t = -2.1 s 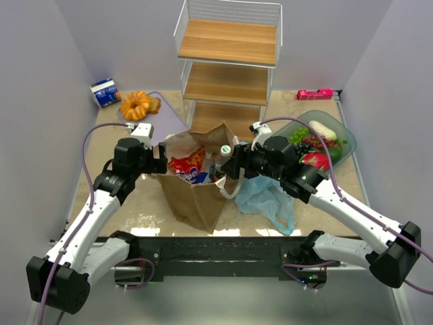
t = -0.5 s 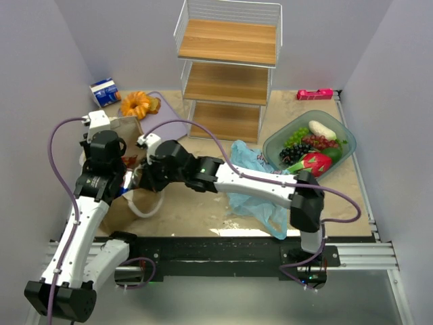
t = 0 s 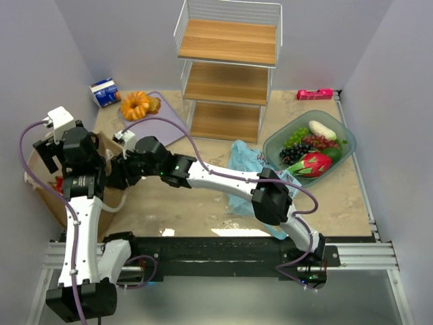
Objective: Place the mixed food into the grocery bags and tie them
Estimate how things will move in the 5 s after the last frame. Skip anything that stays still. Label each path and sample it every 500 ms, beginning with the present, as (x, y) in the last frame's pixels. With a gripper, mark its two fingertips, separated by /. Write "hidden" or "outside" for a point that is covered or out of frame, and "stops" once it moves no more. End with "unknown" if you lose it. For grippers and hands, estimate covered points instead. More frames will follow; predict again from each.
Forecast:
light blue plastic bag: (259, 187) (259, 187) (259, 187) (262, 187) (264, 189) (239, 189) (236, 191) (235, 190) (237, 188) (237, 187) (226, 182)
robot's left gripper: (43, 155)/(68, 141) (62, 120)/(94, 109) (198, 129)/(223, 142) (239, 178)/(253, 196) (247, 188)/(250, 191) (219, 179)/(219, 179) (218, 183)/(218, 183) (216, 182)/(216, 182) (219, 180)/(219, 180) (218, 181)/(218, 181) (206, 165)/(218, 170)
robot's right gripper: (105, 185)/(113, 177) (158, 160)/(175, 146) (259, 147)/(283, 147) (273, 166)/(297, 169) (268, 169)/(287, 171) (248, 180)/(259, 178) (239, 178)/(252, 173) (241, 171)/(255, 165) (233, 183)/(243, 179) (224, 181)/(230, 179) (232, 182)/(232, 182)

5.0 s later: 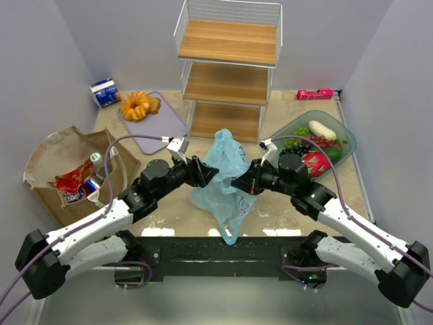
light blue plastic bag: (225, 182) (233, 196) (235, 196) (235, 192) (243, 193) (234, 177) (233, 160) (225, 161) stops
robot's left gripper: (206, 164)/(218, 169) (220, 179)/(228, 195) (228, 187)/(234, 202) (219, 175)/(219, 175) (227, 178)/(227, 178) (216, 167)/(216, 167) (212, 160)/(212, 160) (195, 153)/(195, 153) (195, 155)/(195, 155) stops
robot's right gripper: (232, 183)/(232, 183) (229, 186)/(229, 186) (229, 185)/(229, 185) (234, 178)/(242, 177) (232, 178)/(239, 177) (232, 173)/(250, 174) (224, 164)/(242, 159) (270, 126)/(294, 130) (279, 162)/(297, 173) (282, 162)/(297, 174) (290, 173)/(292, 174)

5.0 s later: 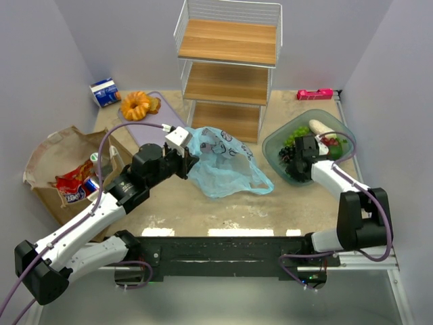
light blue plastic bag: (225, 163) (225, 164) (221, 161) (224, 161) (230, 154) (232, 152) (230, 155) (231, 162) (232, 165) stops
red dragon fruit: hidden (322, 128) (233, 152) (222, 157) (228, 152) (234, 152) (238, 157) (239, 163) (239, 166) stops
green avocado: (332, 152) hidden (328, 154) (328, 154) (328, 154) (328, 154) (328, 154) (328, 154) (327, 154) (325, 154) (321, 152)
robot's left gripper: (198, 157)/(198, 157) (200, 158)/(200, 158) (197, 156)/(197, 156) (200, 156)/(200, 156) (216, 168)/(216, 168) (213, 163)/(213, 163) (206, 147)/(206, 147) (202, 152)/(202, 152) stops
robot's right gripper: (289, 173)/(291, 175) (303, 151)/(303, 152) (241, 177)/(241, 177) (233, 184)/(233, 184) (227, 163)/(228, 164) (240, 163)/(240, 163) (234, 164)/(254, 160) (271, 137)/(295, 141) (289, 144)/(307, 157) (288, 140)/(303, 154) (296, 146)/(298, 147)

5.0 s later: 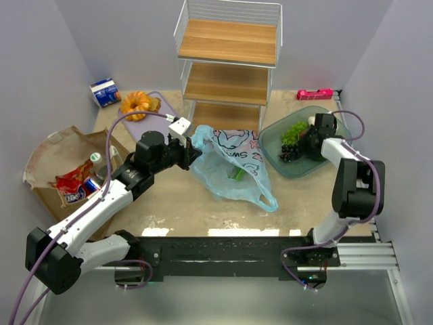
black grape bunch: (293, 152) (267, 153) (242, 176) (230, 187) (224, 177) (218, 166) stops
robot's left gripper: (201, 151)/(201, 151) (201, 151)/(201, 151) (202, 152)/(202, 152) (203, 153)/(203, 153) (205, 156)/(205, 156) (212, 160)/(212, 160) (210, 159)/(210, 159) (202, 153)/(202, 153) stops
robot's right gripper: (296, 146)/(298, 147) (272, 132)/(275, 132) (236, 174)/(237, 172) (226, 186)/(227, 186) (231, 155)/(234, 156) (217, 157)/(220, 157) (208, 157)/(227, 154) (234, 166)/(248, 162) (281, 139)/(296, 143) (284, 131)/(299, 136) (290, 137)/(292, 137)

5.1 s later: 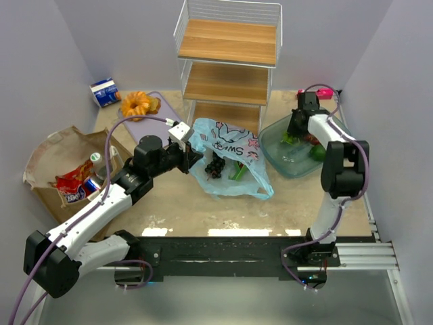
green grape bunch: (292, 135) (276, 142) (242, 171) (226, 174) (227, 169) stops
green avocado: (321, 152) (321, 152) (321, 152) (321, 152) (321, 152) (321, 152) (320, 152) (319, 150) (310, 162) (301, 167) (296, 168)
red grape bunch: (316, 137) (316, 137) (316, 137) (316, 137) (316, 137) (316, 137) (316, 137) (315, 137) (319, 144) (319, 146) hidden
robot's right gripper: (291, 134)/(293, 135) (274, 132)/(275, 132) (242, 173)/(243, 172) (226, 176)/(227, 176) (223, 160)/(234, 157) (233, 152)/(249, 147) (306, 135)/(325, 146) (315, 137)/(330, 150) (312, 148)/(323, 159) (312, 139)/(330, 149) (298, 154)/(318, 165)

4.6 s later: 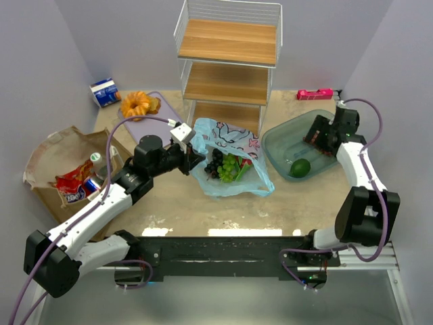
green avocado: (300, 168) (295, 168) (296, 165) (299, 162) (247, 162) hidden hidden (205, 170) stops
red grape bunch: (319, 146) hidden hidden (311, 142) stops
white radish: hidden (327, 130) (321, 129) (314, 129) stops
robot's right gripper: (306, 140)/(325, 149) (297, 155)/(317, 166) (288, 166)/(307, 175) (290, 163)/(304, 170) (245, 148)/(259, 145) (212, 162)/(227, 158) (203, 153)/(225, 149) (244, 142)/(266, 143) (299, 124)/(319, 136) (310, 116)/(329, 125) (305, 126)/(324, 126)

